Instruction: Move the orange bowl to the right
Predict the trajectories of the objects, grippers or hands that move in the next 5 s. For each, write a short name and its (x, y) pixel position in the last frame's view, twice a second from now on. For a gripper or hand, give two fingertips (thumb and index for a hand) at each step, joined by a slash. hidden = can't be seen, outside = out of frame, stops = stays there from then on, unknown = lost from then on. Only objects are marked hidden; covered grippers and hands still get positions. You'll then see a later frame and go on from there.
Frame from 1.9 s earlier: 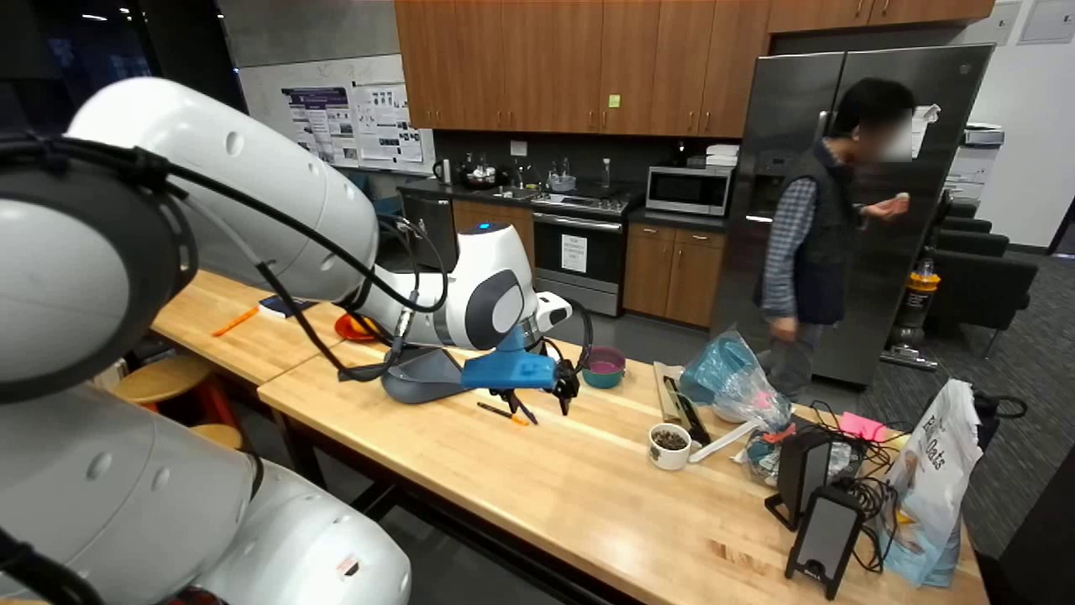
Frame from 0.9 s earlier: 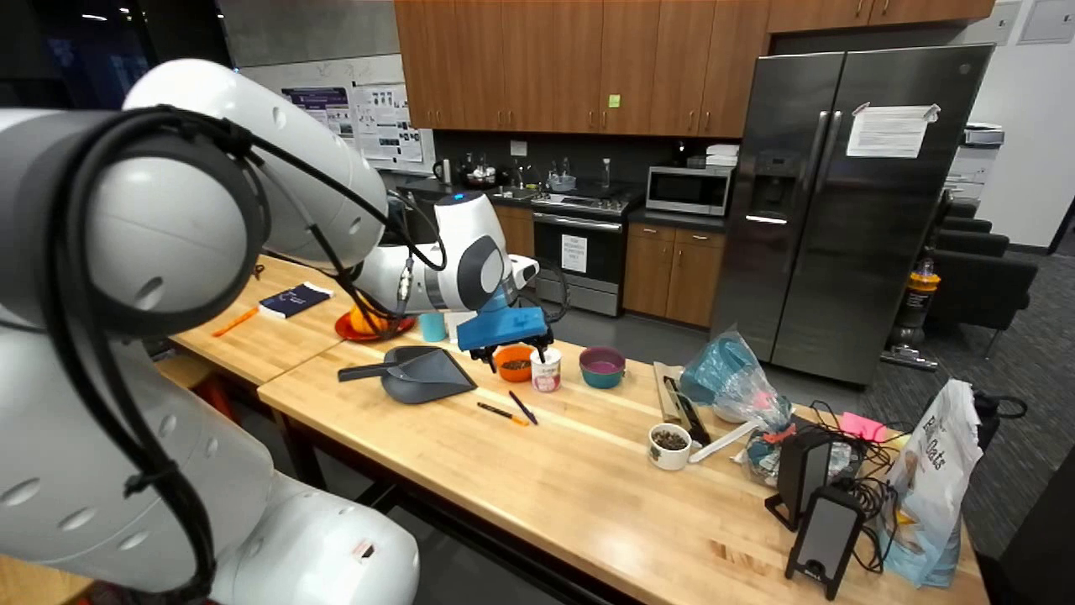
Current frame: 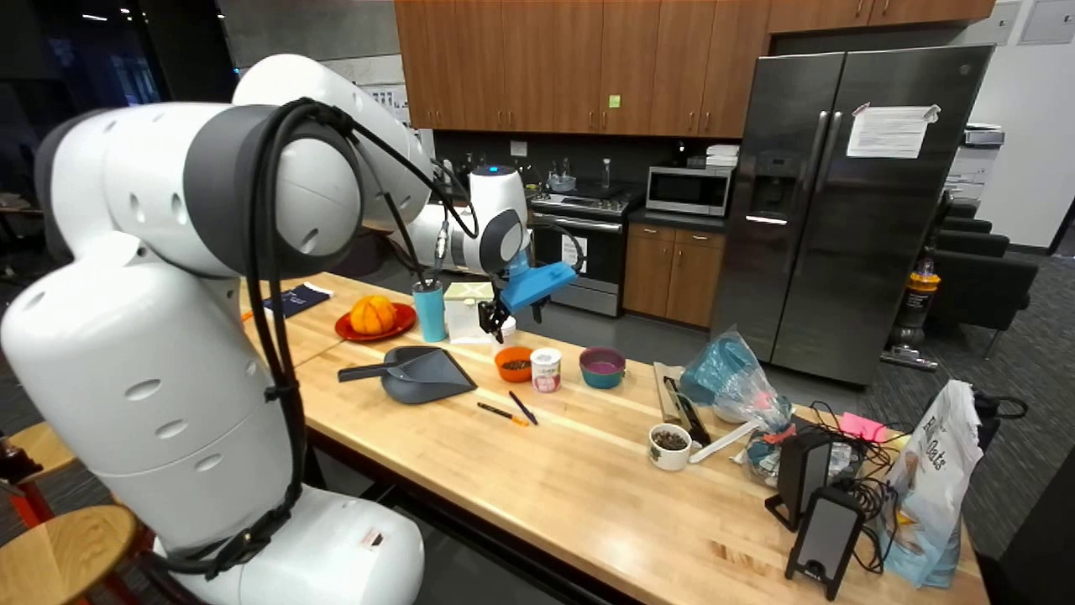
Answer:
gripper: (537, 323)/(503, 342) (536, 324)/(502, 342) (514, 315)/(485, 337) (504, 318)/(480, 341) (513, 333)/(494, 357) (515, 344)/(498, 367) (511, 350)/(496, 373) (508, 355)/(494, 377) (505, 359)/(491, 381) (505, 365)/(492, 385) (503, 375)/(497, 385)

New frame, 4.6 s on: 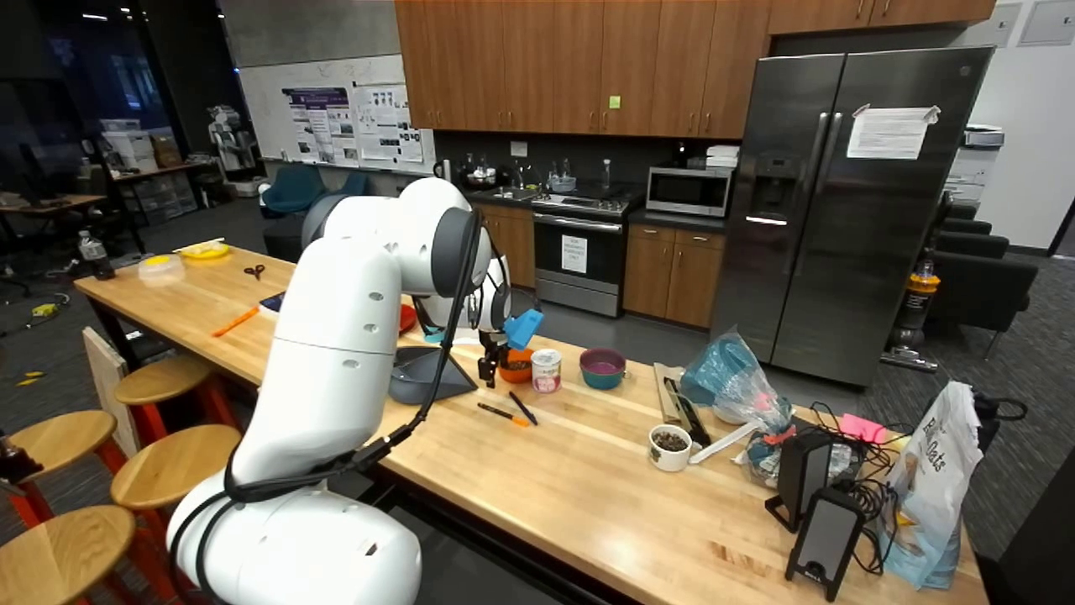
orange bowl: (516, 363) (514, 363) (511, 363) (508, 348) (511, 329) (523, 335) (532, 361) (557, 395) (583, 422) (592, 447) (589, 475)
gripper: (504, 367)/(493, 386) (503, 377)/(499, 384) (503, 374)/(502, 375) (498, 357)/(498, 358) (495, 337)/(495, 338) (506, 343)/(505, 344) (511, 369)/(510, 370) (531, 404)/(530, 404) (557, 424)/(555, 424) (565, 438)/(563, 438) (559, 464)/(557, 463)

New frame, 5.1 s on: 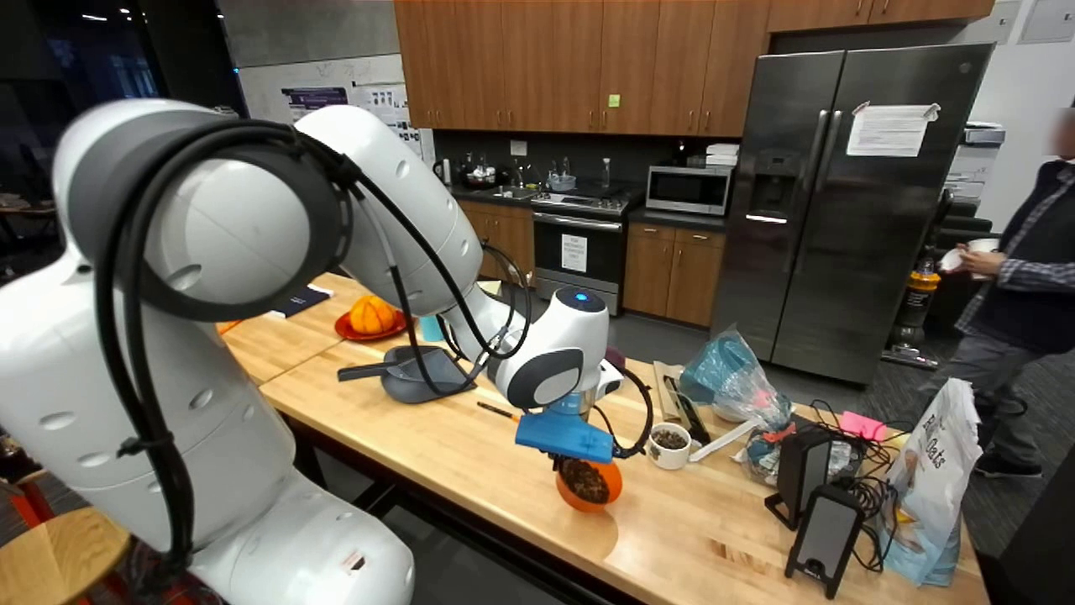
orange bowl: (588, 482) (604, 492) (633, 499) (643, 487) (640, 483) (627, 486) (628, 493) (637, 503) stops
dark steel fridge door: (877, 218) (877, 218) (877, 218) (896, 223) (947, 229) (960, 233) stops
white paper cup: (981, 259) (827, 249) (741, 230) hidden hidden hidden hidden hidden hidden hidden hidden
hand of person in vest on the left: (971, 250)/(959, 252) (820, 244)/(810, 247) (736, 230)/(727, 234) outside outside outside outside outside outside outside outside
hand of person in vest on the right: outside (823, 181)/(811, 181) outside (894, 218)/(907, 220) (945, 236)/(960, 239) (903, 276)/(913, 280) (909, 258)/(917, 259) (919, 235)/(930, 232) (931, 231)/(941, 228) outside outside
gripper: (559, 469)/(558, 468) (575, 477)/(573, 477) (603, 484)/(601, 484) (613, 474)/(611, 473) (612, 470)/(610, 469) (599, 466)/(597, 465) (605, 475)/(604, 474) (616, 483)/(615, 482) (616, 489)/(607, 481) (616, 489)/(589, 468) (624, 492)/(586, 470)

